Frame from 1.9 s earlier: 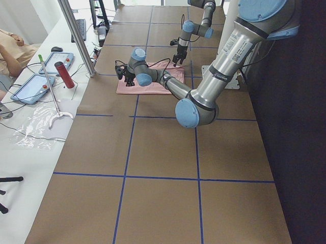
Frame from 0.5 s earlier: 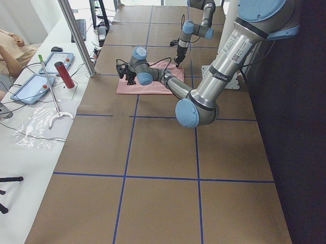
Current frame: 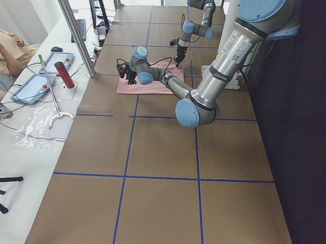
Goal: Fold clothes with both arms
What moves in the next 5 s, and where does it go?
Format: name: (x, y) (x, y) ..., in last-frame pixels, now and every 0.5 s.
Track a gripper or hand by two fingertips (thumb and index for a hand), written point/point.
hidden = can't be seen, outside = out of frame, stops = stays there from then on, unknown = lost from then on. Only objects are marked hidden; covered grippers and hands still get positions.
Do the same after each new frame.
robot's left gripper: (129, 84)/(128, 80) (129, 84)/(128, 80) (129, 84)/(128, 80) (129, 84)/(128, 80) (129, 84)/(128, 80) (130, 85)/(128, 81) (151, 83)/(149, 79) (178, 88)/(174, 83) (186, 93)/(183, 89) stops

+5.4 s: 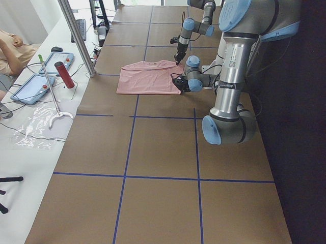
pink shirt: (150, 78) (149, 78) (148, 78) (146, 78) (145, 78) stops
bystander's hand: (17, 45)/(21, 45) (19, 44)/(22, 45) (20, 44)/(24, 44) (21, 43)/(25, 43) (22, 43)/(27, 41) (23, 42)/(27, 41) (23, 43)/(27, 42) (21, 43)/(25, 43) stops
robot's left gripper: (182, 89)/(182, 89) (182, 72)/(182, 72) (158, 71)/(158, 71) (143, 74)/(143, 74) (140, 77)/(140, 76) (129, 85)/(129, 84) (119, 97)/(116, 87) (119, 100)/(118, 88) (110, 121)/(115, 108) (102, 145)/(111, 130) (124, 163)/(129, 145)
robot's right gripper: (178, 66)/(178, 66) (178, 56)/(179, 56) (161, 51)/(161, 51) (145, 54)/(146, 54) (140, 56)/(141, 56) (130, 63)/(133, 63) (119, 56)/(126, 53) (122, 47)/(128, 44) (130, 23)/(132, 20) (140, 8)/(140, 4) (147, 6)/(147, 2)

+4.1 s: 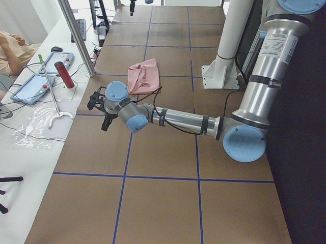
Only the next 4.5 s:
robot's left gripper: (108, 125)/(114, 111) (103, 149)/(112, 133) (126, 164)/(132, 146) (130, 161)/(136, 143) (133, 158)/(138, 140) (135, 164)/(138, 146) (141, 169)/(143, 150) stops
robot's right gripper: (131, 20)/(133, 17) (142, 7)/(141, 3) (148, 6)/(148, 2) (152, 6)/(151, 2) (152, 5)/(152, 1) (155, 5)/(154, 1) (155, 5)/(155, 1) (156, 6)/(156, 2) stops

